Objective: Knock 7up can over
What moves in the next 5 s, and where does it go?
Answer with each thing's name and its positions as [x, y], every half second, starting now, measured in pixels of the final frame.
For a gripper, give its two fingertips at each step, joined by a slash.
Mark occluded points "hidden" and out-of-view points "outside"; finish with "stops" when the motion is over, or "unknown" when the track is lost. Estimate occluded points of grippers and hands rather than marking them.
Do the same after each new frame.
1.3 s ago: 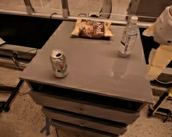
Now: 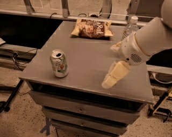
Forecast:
7up can: [59, 64] [59, 64] [59, 64] [61, 61] [67, 52] [73, 44] [82, 45] [93, 51] [98, 56] [99, 57] [97, 58]
robot gripper: [105, 86]/[111, 48] [82, 85]/[91, 50] [63, 84]/[74, 51] [54, 79]/[66, 49] [60, 66]/[69, 43] [66, 52]/[73, 37] [76, 52]/[81, 39] [88, 59]/[92, 45] [93, 64]/[96, 50] [93, 66]/[96, 52] [94, 68]/[99, 45]

